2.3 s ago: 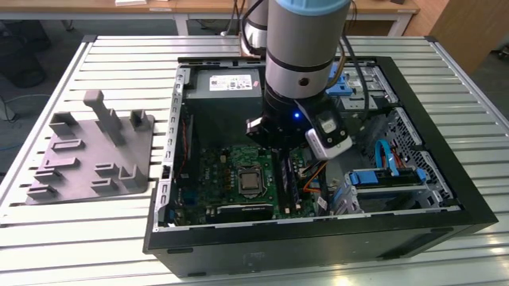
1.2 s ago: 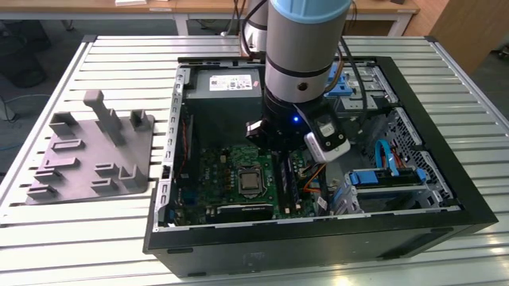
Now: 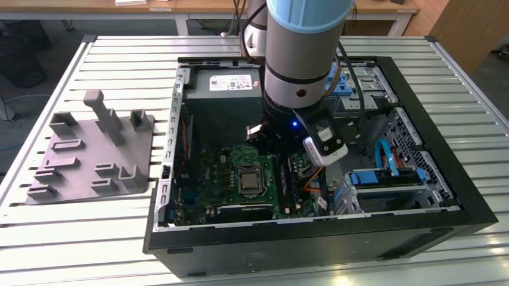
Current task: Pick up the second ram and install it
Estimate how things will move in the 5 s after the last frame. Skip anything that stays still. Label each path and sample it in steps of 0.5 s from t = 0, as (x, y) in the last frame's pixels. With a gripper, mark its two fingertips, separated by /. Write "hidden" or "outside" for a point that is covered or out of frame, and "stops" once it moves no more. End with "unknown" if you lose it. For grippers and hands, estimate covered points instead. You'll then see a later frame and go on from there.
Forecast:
blue RAM stick: (284, 162) (284, 163) (284, 164) (284, 164) (284, 166) (284, 167) (284, 168) (284, 169) stops
gripper: (284, 164)/(282, 164) (284, 165)/(282, 165) (284, 166)/(282, 166) (284, 167)/(282, 167) (284, 168)/(282, 168) (284, 169)/(281, 169) (283, 170)/(281, 170) (283, 171)/(281, 171) (283, 172)/(281, 172) stops

